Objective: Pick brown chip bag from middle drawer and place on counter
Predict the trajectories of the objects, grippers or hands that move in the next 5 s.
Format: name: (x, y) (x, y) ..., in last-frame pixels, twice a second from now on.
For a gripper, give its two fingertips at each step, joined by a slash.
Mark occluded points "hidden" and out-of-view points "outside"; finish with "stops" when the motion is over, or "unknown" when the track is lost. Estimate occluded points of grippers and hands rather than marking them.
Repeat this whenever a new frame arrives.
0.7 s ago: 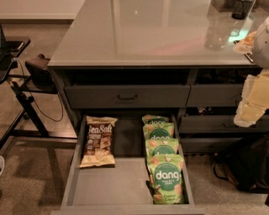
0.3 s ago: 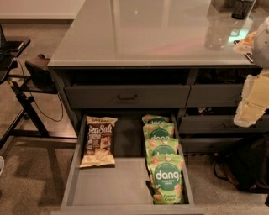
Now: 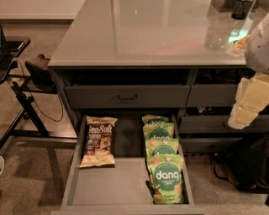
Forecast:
robot gripper: (235, 126)/(229, 52) (201, 140)/(195, 77) (167, 151)/(169, 100) (138, 159)/(149, 118) (119, 158)/(134, 124) (104, 156)/(122, 125) (96, 155)/(113, 126) (96, 155)/(113, 127) (97, 155)/(113, 128) (98, 154)/(113, 129) (98, 156)/(112, 131)

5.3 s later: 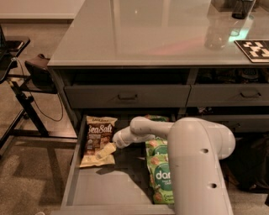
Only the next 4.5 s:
brown chip bag: (99, 142) (99, 142) (98, 143) (99, 145) (99, 147) (106, 142) (112, 136) (114, 130) (116, 123) (120, 116)
robot gripper: (98, 157)/(111, 133) (97, 157)/(108, 136) (96, 155)/(104, 140) (98, 152)/(103, 142) (100, 148)/(102, 145) (106, 144)/(108, 141) (112, 140)/(114, 136) (115, 133)/(117, 129) (117, 126)/(120, 121) (121, 121)/(124, 115)

